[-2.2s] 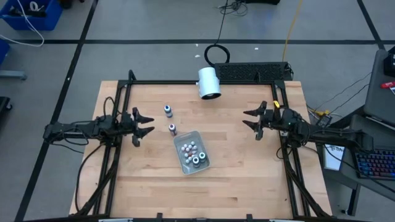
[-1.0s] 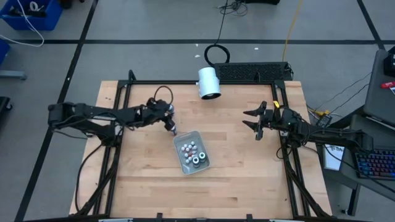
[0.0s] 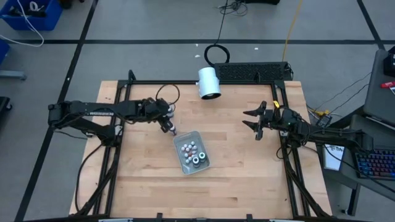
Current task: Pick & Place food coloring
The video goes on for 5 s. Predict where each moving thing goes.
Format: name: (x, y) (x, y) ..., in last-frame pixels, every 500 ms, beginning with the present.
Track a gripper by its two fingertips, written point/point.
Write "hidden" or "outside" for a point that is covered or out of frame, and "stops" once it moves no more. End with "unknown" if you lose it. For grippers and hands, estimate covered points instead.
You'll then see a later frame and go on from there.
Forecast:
robot's left gripper: (166, 111)/(171, 117) (161, 102)/(167, 107) (162, 107)/(168, 112) (168, 105)/(174, 110) stops

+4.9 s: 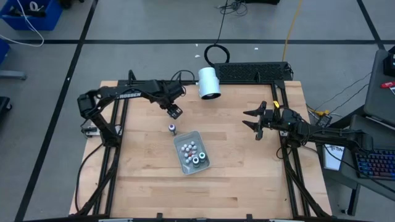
robot's left gripper: (168, 105)/(173, 110) (169, 105)/(174, 110) (168, 105)/(174, 110) (169, 107)/(172, 110) (169, 111)/(171, 115) (178, 137)/(179, 143) (184, 162)/(184, 168) (186, 162)/(186, 168) (187, 162)/(187, 167) (190, 165)/(190, 170) (192, 166)/(192, 171)

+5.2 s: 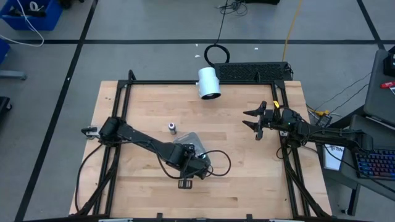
robot's left gripper: (193, 166)/(192, 171) (194, 166)/(193, 171) (195, 167)/(194, 172) (195, 167)/(194, 173) (195, 164)/(194, 177) (195, 161)/(194, 173) (178, 127)/(180, 137) (168, 117)/(174, 124) (170, 120)/(176, 127) (172, 123)/(177, 130) (170, 123)/(175, 130)

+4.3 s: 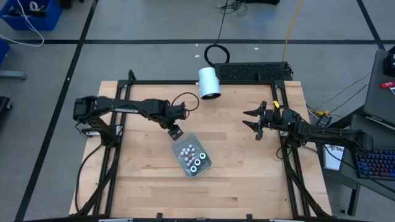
robot's left gripper: (171, 123)/(176, 130) (170, 123)/(176, 130) (170, 123)/(175, 130) (170, 123)/(175, 130) (171, 125)/(173, 129) (179, 126)/(180, 131) (189, 147)/(188, 153) (174, 140)/(175, 145) stops

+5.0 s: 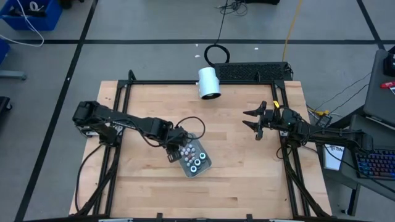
robot's left gripper: (174, 143)/(176, 148) (176, 144)/(177, 149) (175, 142)/(178, 151) (176, 135)/(181, 148) (162, 109)/(167, 124) (155, 115)/(156, 128) (155, 118)/(156, 132) stops

